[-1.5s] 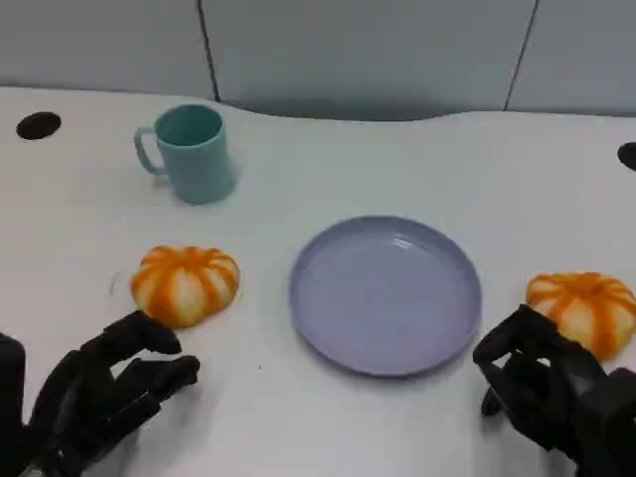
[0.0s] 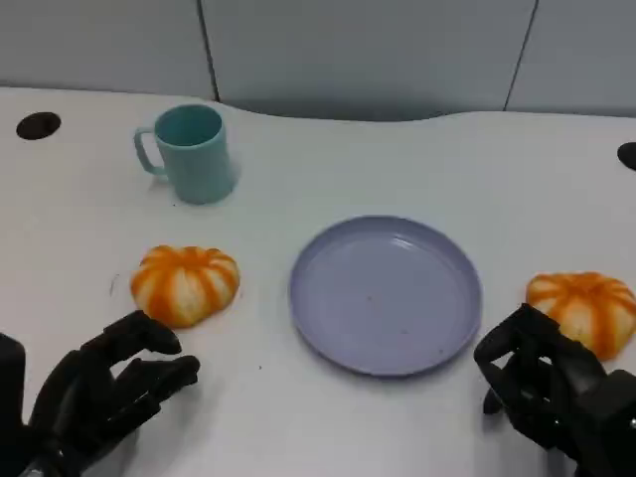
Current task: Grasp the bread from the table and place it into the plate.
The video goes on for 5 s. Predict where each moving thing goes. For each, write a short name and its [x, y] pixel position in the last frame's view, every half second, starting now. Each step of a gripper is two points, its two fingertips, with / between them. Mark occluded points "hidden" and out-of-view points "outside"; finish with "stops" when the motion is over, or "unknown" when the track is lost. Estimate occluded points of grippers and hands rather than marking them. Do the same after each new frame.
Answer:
orange striped bread roll: [185, 286] [185, 286] [185, 286] [185, 286] [187, 287] [186, 289] [209, 254] [255, 247] [307, 273] [358, 300] [379, 310]
left black gripper: [195, 376]/[180, 348] [194, 327]/[219, 232] [186, 314]/[224, 198] [180, 326]/[210, 228] [191, 338]/[210, 249] [196, 336]/[207, 254] [230, 285]/[218, 220] [268, 261]/[264, 201] [291, 274]/[324, 208] [313, 288]/[384, 214] [330, 277]/[398, 191]
right black gripper: [488, 410]/[478, 358] [474, 413]/[465, 358] [468, 415]/[460, 358] [470, 418]/[460, 360] [472, 424]/[462, 366] [472, 425]/[462, 368] [471, 423]/[460, 365] [470, 422]/[458, 365] [467, 424]/[456, 367] stops

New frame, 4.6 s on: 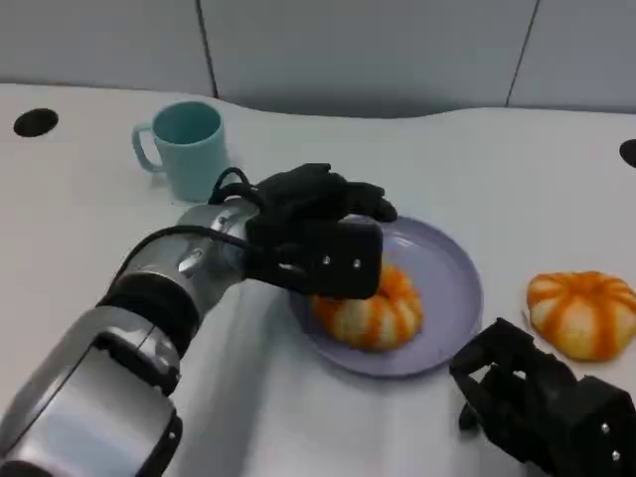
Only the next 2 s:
orange striped bread roll: [369, 305] [382, 311] stops
left black gripper: [318, 290]/[396, 216] [333, 273]/[399, 185] [298, 268]/[313, 174] [242, 330]/[247, 272] [209, 367]/[208, 331]

